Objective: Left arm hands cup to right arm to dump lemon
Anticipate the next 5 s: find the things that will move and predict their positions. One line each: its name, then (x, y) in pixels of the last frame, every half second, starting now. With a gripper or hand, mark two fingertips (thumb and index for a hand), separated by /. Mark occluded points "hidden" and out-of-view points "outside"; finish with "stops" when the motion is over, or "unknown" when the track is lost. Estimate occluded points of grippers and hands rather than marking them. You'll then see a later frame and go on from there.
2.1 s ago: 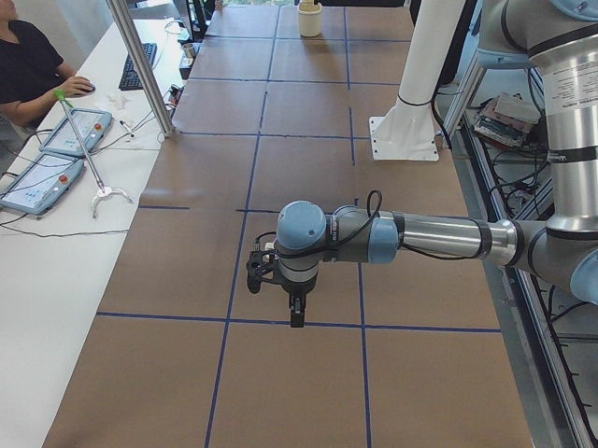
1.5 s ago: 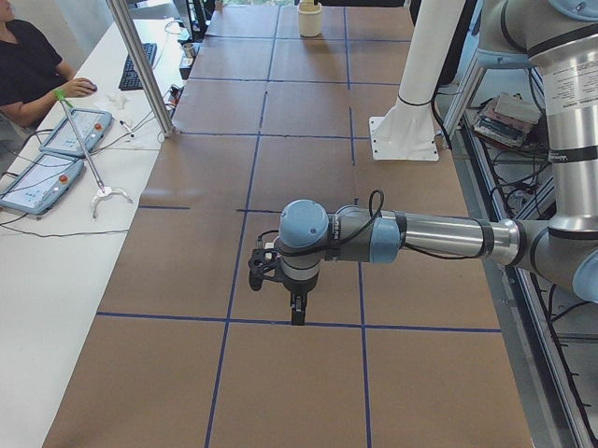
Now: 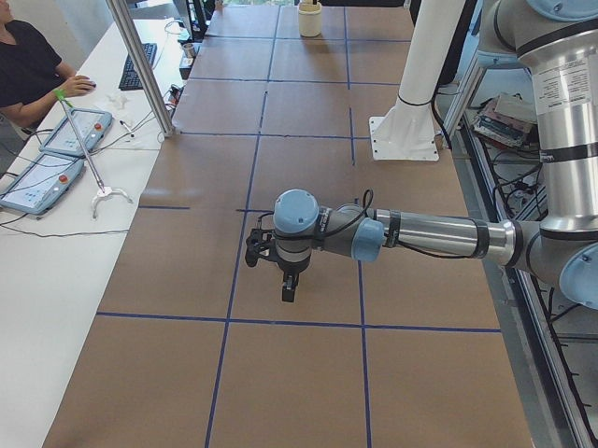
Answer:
white mug: hidden hidden hidden (284, 248) (281, 236) (276, 208) (272, 139) (271, 118) (267, 103) (268, 95) (274, 93)
robot's left gripper: (289, 297)/(295, 265) (285, 270)/(288, 242) (281, 273)/(284, 248) (279, 272)/(282, 248) (283, 267)/(285, 253) (273, 215)/(273, 214) (274, 144)/(274, 143) (277, 114)/(276, 113) (271, 102)/(271, 102) (272, 95)/(272, 94) (281, 92)/(281, 92)
robot's right gripper: (316, 9)/(314, 2) (314, 10)/(312, 3) (314, 11)/(311, 4) (314, 12)/(311, 5) (313, 12)/(310, 5) (309, 15)/(305, 9) (293, 32)/(288, 27) (283, 53)/(277, 45) (292, 78)/(283, 68) (294, 95)/(286, 83) (294, 96)/(286, 84)

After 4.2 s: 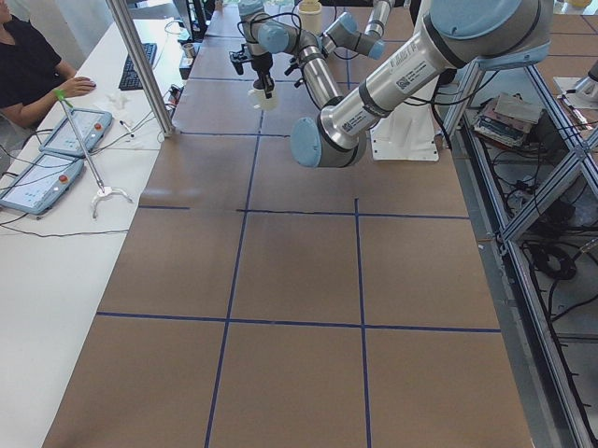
white mug: (265, 96) (271, 94) (276, 92) (282, 90) (284, 89) (286, 88) (287, 88) hidden hidden (304, 7) hidden
robot's left gripper: (270, 99)/(269, 98) (277, 94)/(277, 93) (284, 92)/(283, 91) (287, 92)/(286, 91) (291, 90)/(291, 89) (293, 89)/(293, 88) (297, 88)/(294, 79) (294, 84)/(288, 69) (290, 91)/(283, 76) (289, 96)/(282, 81) (288, 99)/(281, 84)
robot's right gripper: (295, 88)/(286, 77) (294, 96)/(286, 84) (294, 97)/(286, 85) (294, 98)/(286, 85) (293, 97)/(285, 85) (291, 97)/(284, 85) (292, 99)/(285, 87) (294, 84)/(289, 72) (302, 43)/(298, 33) (303, 27)/(301, 24) (304, 9)/(304, 13)

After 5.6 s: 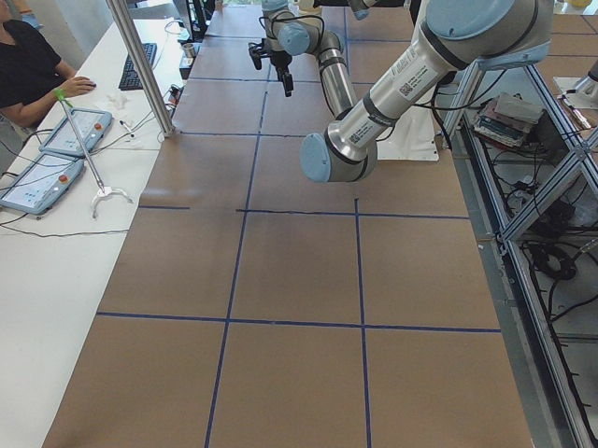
person's hand: (83, 80)/(95, 83) (83, 80)/(95, 83) (72, 77)/(81, 75) (64, 78)/(73, 76) (64, 84)/(74, 89) (63, 89)/(75, 100) stops
robot's right gripper: outside/(304, 10) outside/(305, 8) outside/(308, 4) outside/(307, 1) outside outside outside outside outside outside outside/(281, 8)

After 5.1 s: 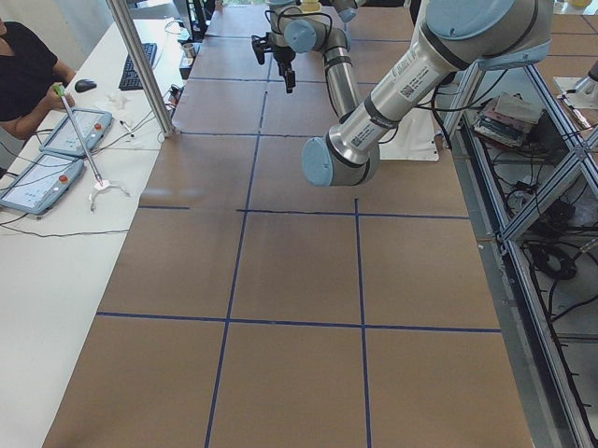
white mug: hidden (266, 30) (272, 45) (281, 71) (290, 96) (289, 97) (289, 96) (288, 96) (288, 96) (288, 96) (289, 91)
robot's left gripper: (289, 94)/(282, 78) (292, 92)/(286, 75) (292, 91)/(285, 74) (288, 91)/(282, 75) (285, 91)/(278, 77) (291, 96)/(286, 83) (293, 98)/(288, 87) (293, 100)/(289, 91) (293, 102)/(290, 95) stops
robot's right gripper: outside/(280, 10) (268, 25)/(269, 30) (270, 67)/(268, 63) (283, 101)/(281, 92) (289, 111)/(287, 100) stops

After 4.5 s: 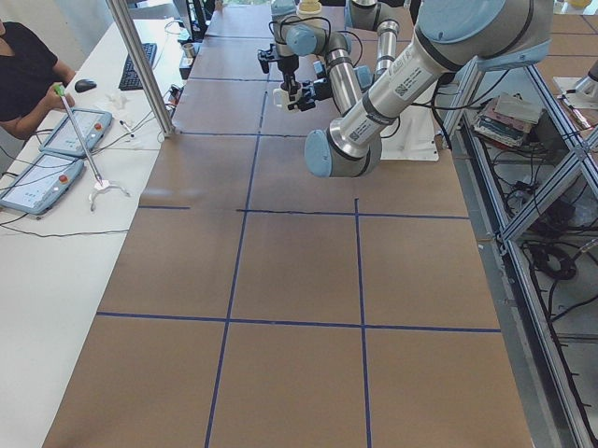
white mug: (288, 96) (289, 90) (291, 85) (292, 99) (292, 121) (287, 163) (281, 197) (274, 227) (276, 239) (281, 244) (286, 248)
robot's left gripper: (293, 102)/(290, 97) (293, 99)/(293, 98) (295, 88)/(295, 88) (294, 93)/(294, 92) (297, 128)/(297, 127) (289, 169)/(290, 168) (277, 211)/(277, 210) (274, 236)/(274, 234) (275, 247)/(275, 246) (289, 255)/(289, 253) (292, 259)/(292, 258)
robot's right gripper: (288, 109)/(286, 97) (289, 109)/(287, 97) (296, 117)/(293, 103) (297, 118)/(294, 105) (289, 100)/(285, 89) (283, 77)/(279, 67) (280, 40)/(276, 33) (288, 12)/(285, 5) stops

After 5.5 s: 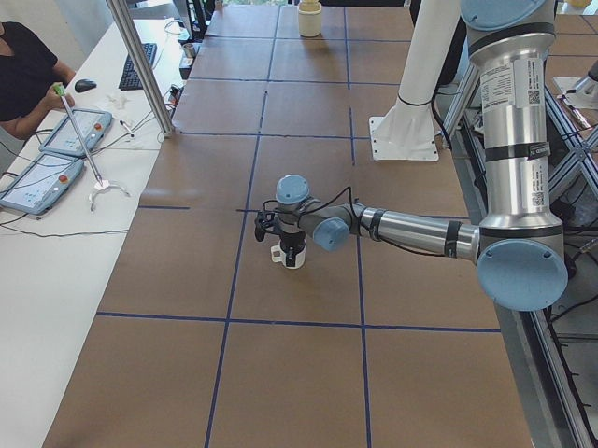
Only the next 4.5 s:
robot's left gripper: (291, 264)/(293, 249) (285, 252)/(289, 226) (278, 268)/(285, 239) (298, 284)/(300, 252) (302, 290)/(303, 257) (300, 300)/(305, 268) (301, 305)/(306, 272) (303, 304)/(308, 271) (303, 306)/(307, 273) (307, 313)/(311, 280)
robot's right gripper: (291, 8)/(287, 3) (292, 7)/(290, 2) (305, 9)/(303, 4) (316, 10)/(313, 5) (312, 6)/(309, 0) (313, 6)/outside (318, 7)/(315, 1) (320, 3)/outside stops

